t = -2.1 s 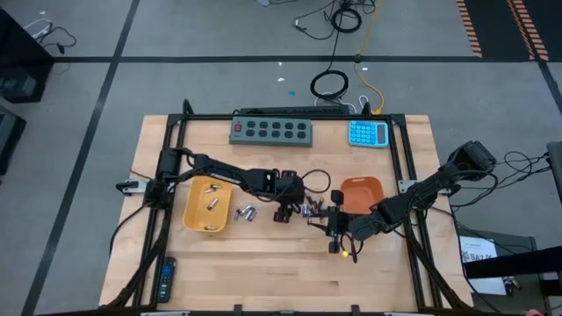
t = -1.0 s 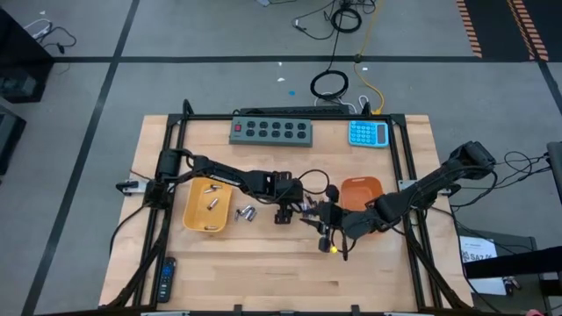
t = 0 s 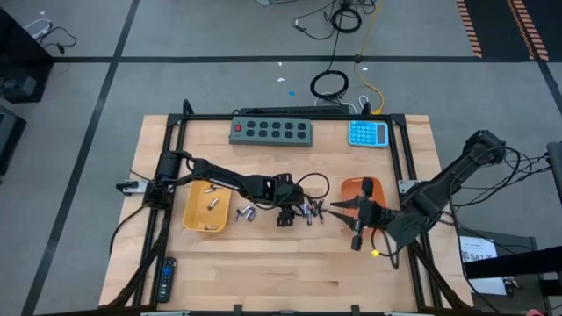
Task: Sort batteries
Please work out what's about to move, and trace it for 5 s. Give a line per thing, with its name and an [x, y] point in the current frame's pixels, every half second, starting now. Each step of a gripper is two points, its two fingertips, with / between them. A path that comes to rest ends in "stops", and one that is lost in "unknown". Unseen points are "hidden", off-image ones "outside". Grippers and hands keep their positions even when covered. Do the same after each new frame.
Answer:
robot's left gripper: [295, 193]/[296, 210] [297, 186]/[299, 203] [291, 184]/[293, 201] [293, 187]/[294, 204] [293, 180]/[298, 197] [290, 178]/[300, 190] [287, 176]/[297, 189] [287, 185]/[295, 201] [287, 194]/[294, 210] [286, 198]/[292, 214] [283, 200]/[287, 218]
robot's right gripper: [330, 210]/[331, 204] [339, 197]/[340, 192] [338, 205]/[340, 199] [349, 181]/[352, 176] [359, 167]/[362, 162] [357, 169]/[361, 164] [356, 171]/[360, 166] [355, 175]/[358, 171] [354, 179]/[357, 174] [354, 179]/[357, 174] [362, 167]/[366, 162]

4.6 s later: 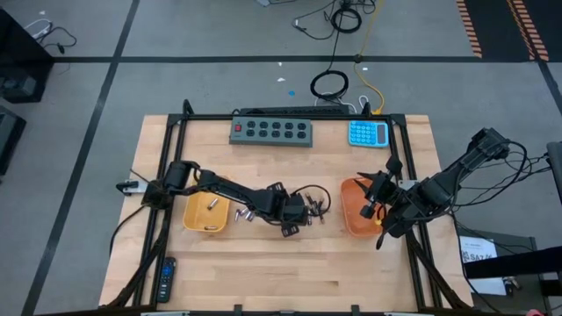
robot's left gripper: [285, 198]/[291, 214] [277, 210]/[278, 228] [266, 219]/[261, 236] [263, 229]/[259, 237] [264, 232]/[264, 234] [269, 223]/[268, 224] [258, 213]/[258, 214] [230, 199]/[230, 200] [210, 198]/[210, 199] [207, 200]/[208, 202] [203, 195]/[206, 204]
robot's right gripper: [354, 178]/[357, 173] [367, 163]/[370, 159] [368, 160]/[371, 156] [365, 163]/[369, 159] [357, 169]/[361, 164] [342, 179]/[345, 174] [331, 193]/[334, 189] [319, 199]/[322, 195] [318, 200]/[321, 196] stops

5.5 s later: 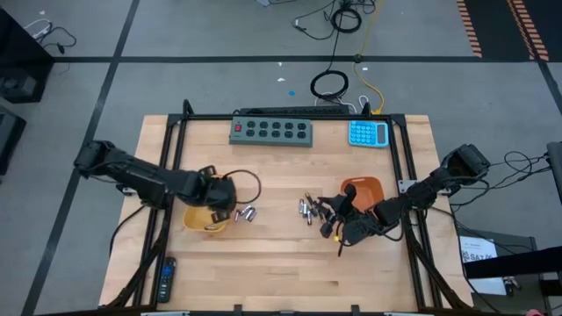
robot's left gripper: [224, 188]/[227, 198] [265, 191]/[266, 200] [292, 189]/[291, 204] [301, 198]/[300, 214] [302, 195]/[299, 213] [305, 195]/[302, 213] [304, 197]/[301, 215] [298, 200]/[297, 211] [271, 195]/[272, 207] [228, 190]/[232, 201] [210, 192]/[215, 203]
robot's right gripper: [315, 202]/[317, 198] [314, 203]/[316, 199] [317, 208]/[319, 204] [318, 213]/[320, 209] [317, 212]/[320, 208] [317, 213]/[319, 209] [317, 213]/[320, 209] [315, 213]/[318, 209] [310, 213]/[312, 209] [312, 220]/[314, 216] [312, 220]/[314, 216]

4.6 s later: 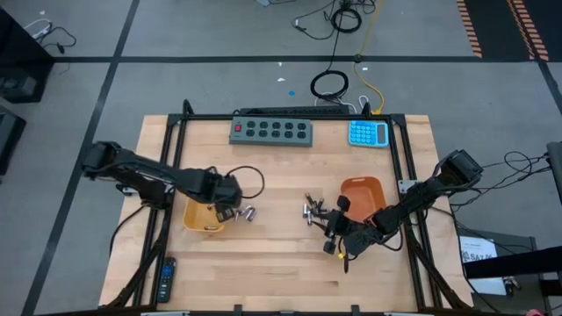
robot's left gripper: [223, 189]/[228, 201] [210, 192]/[215, 203] [210, 190]/[216, 204] [231, 188]/[236, 203] [281, 202]/[283, 218] [299, 204]/[303, 219] [301, 207]/[308, 221] [304, 203]/[312, 216] [301, 197]/[309, 210] [299, 196]/[307, 209] [289, 193]/[296, 207]

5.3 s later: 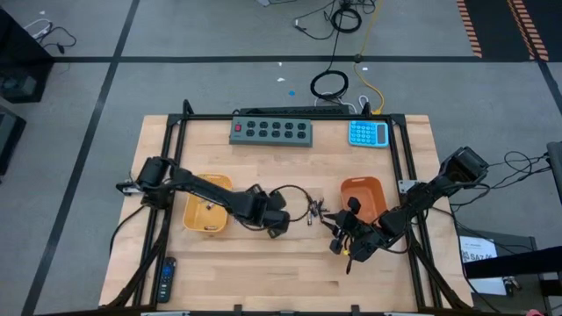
robot's left gripper: [270, 200]/[278, 214] [256, 201]/[264, 214] [254, 204]/[260, 215] [258, 209]/[259, 211] [259, 208]/[259, 210] [221, 198]/[222, 200] [210, 206]/[213, 209] [219, 197]/[225, 206] [249, 208]/[253, 219] [250, 212]/[252, 224] [247, 208]/[248, 219]

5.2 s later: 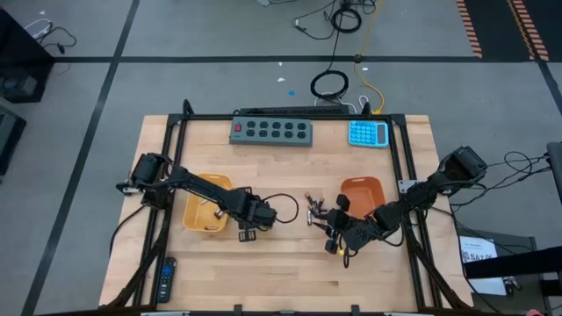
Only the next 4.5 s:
robot's left gripper: [249, 209]/[249, 217] [253, 208]/[253, 209] [255, 207]/[255, 208] [214, 201]/[215, 202] [206, 200]/[208, 204] [226, 182]/[231, 190] [269, 200]/[271, 210] [276, 205]/[278, 214] [279, 209]/[281, 218] [282, 203]/[286, 218]

